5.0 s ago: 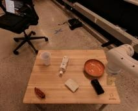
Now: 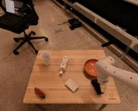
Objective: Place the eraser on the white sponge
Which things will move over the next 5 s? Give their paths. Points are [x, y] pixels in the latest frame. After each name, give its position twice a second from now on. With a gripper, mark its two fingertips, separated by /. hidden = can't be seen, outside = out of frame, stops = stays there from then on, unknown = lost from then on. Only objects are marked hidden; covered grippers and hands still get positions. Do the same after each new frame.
black eraser: [97, 87] [97, 87] [97, 87] [97, 87] [97, 87] [97, 87] [96, 83] stops
robot's right gripper: [101, 90]/[97, 80] [101, 90]/[96, 80] [100, 90]/[96, 80] [100, 90]/[96, 80] [100, 90]/[95, 80] [100, 91]/[95, 79] [100, 91]/[95, 78] [102, 92]/[100, 77] [98, 93]/[98, 78] [96, 93]/[97, 78] [96, 91]/[96, 78]

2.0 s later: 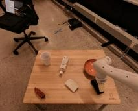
black eraser: [97, 87] [97, 87] [96, 83] [96, 83] [96, 83] [96, 83] [96, 83] [94, 82] [91, 82] [88, 82] [85, 82]
robot's right gripper: [100, 90]/[95, 80] [100, 91]/[95, 79] [100, 91]/[95, 78] [102, 92]/[100, 77] [98, 93]/[98, 78] [96, 93]/[97, 78] [96, 91]/[96, 78] [96, 88]/[96, 81] [96, 84]/[96, 83] [98, 84]/[98, 83] [99, 83]/[99, 82]

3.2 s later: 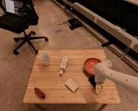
black eraser: [96, 82] [93, 82] [90, 82] [87, 82] [84, 82] [81, 81] [78, 81] [76, 81] [73, 81] [71, 81] [71, 81]
robot's right gripper: [96, 90]/[96, 78] [96, 86]/[96, 82] [96, 84]/[96, 83] [101, 83]/[101, 82] [94, 83]/[94, 82] [85, 83]/[85, 82] [80, 81]/[79, 80] [76, 81]/[75, 80] [75, 81]/[74, 79] [76, 83]/[74, 78] [75, 81]/[74, 79]

